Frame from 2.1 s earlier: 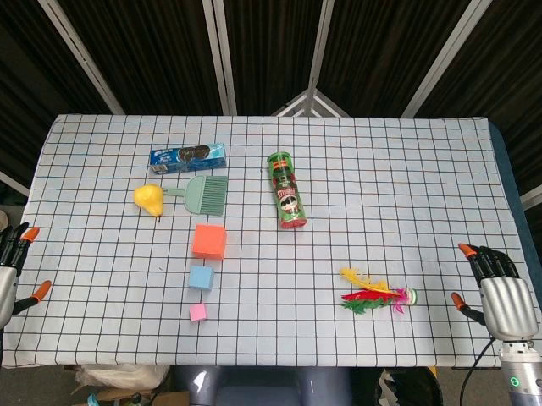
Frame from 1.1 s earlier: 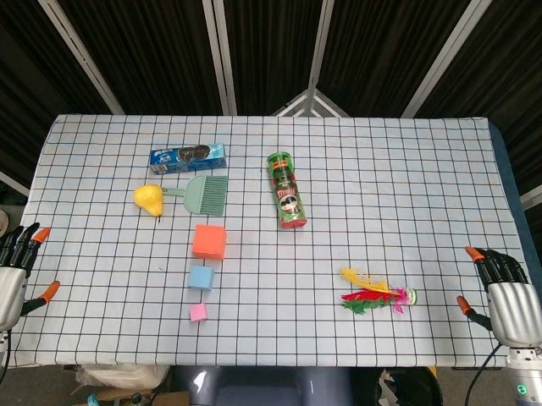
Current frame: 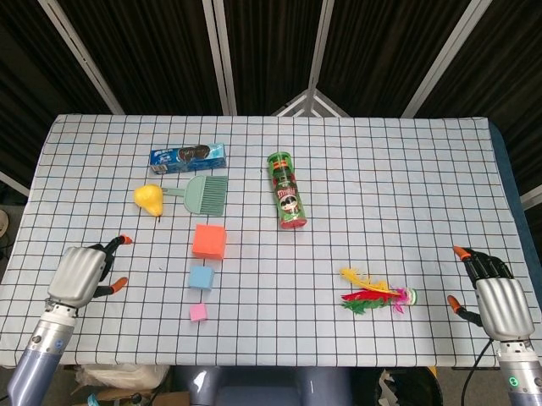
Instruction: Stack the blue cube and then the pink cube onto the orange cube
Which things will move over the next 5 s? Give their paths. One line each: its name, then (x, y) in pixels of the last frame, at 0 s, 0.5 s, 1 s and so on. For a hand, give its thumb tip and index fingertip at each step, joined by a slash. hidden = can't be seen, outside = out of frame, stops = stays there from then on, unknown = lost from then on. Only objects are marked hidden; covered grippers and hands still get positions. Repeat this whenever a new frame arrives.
blue cube: (201, 277) (201, 277) (201, 277) (201, 277) (201, 277) (202, 278) (204, 275) (199, 257) (198, 236) (200, 234) (203, 235)
left robot hand: (127, 278)/(132, 242) (163, 290)/(170, 258) (182, 293)/(189, 261) (189, 290)/(195, 260) (193, 289)/(198, 260) (199, 290)/(204, 264) (201, 287)/(205, 263) (197, 268)/(199, 244) (196, 248)/(198, 223) (199, 245)/(203, 221) (202, 247)/(206, 222)
right robot hand: (448, 296)/(453, 247) (452, 296)/(459, 246) (458, 295)/(467, 245) stops

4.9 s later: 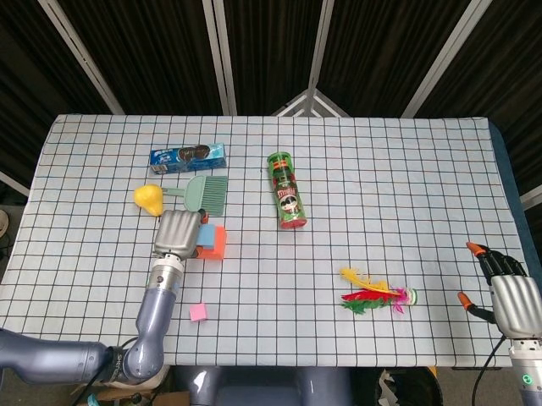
left robot hand: (202, 247)/(206, 222) (204, 247)/(208, 221) (200, 252)/(208, 206) (175, 285)/(185, 245) (168, 317)/(180, 281) (184, 328)/(197, 293) (197, 323)/(209, 288) (196, 313)/(208, 279) (192, 315)/(204, 283) (189, 319)/(201, 290) (192, 314)/(201, 293)

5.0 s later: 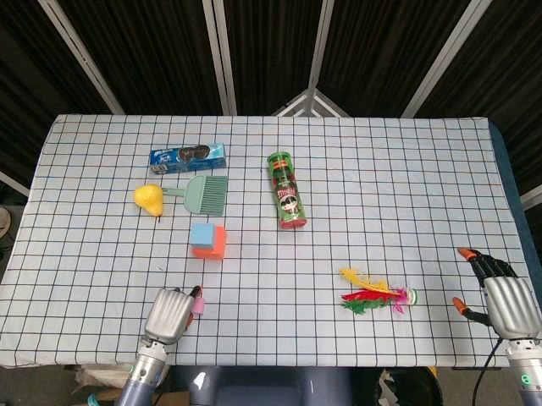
pink cube: (196, 305) (196, 305) (196, 307) (202, 294) (194, 252) (185, 221) (190, 220) (201, 228) stops
left robot hand: (192, 314)/(201, 293) (192, 313)/(200, 293) (193, 316)/(200, 297) (199, 304)/(202, 284) (192, 262)/(193, 242) (185, 232)/(185, 211) (189, 231)/(191, 209) (199, 239)/(203, 216) stops

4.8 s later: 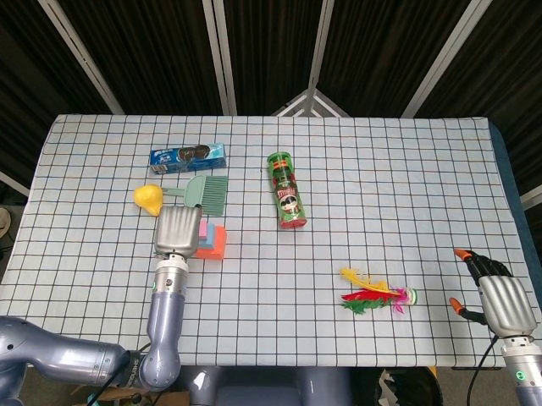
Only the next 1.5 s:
left robot hand: (196, 239)/(201, 216) (197, 240)/(201, 216) (197, 240)/(202, 213) (192, 244)/(203, 200)

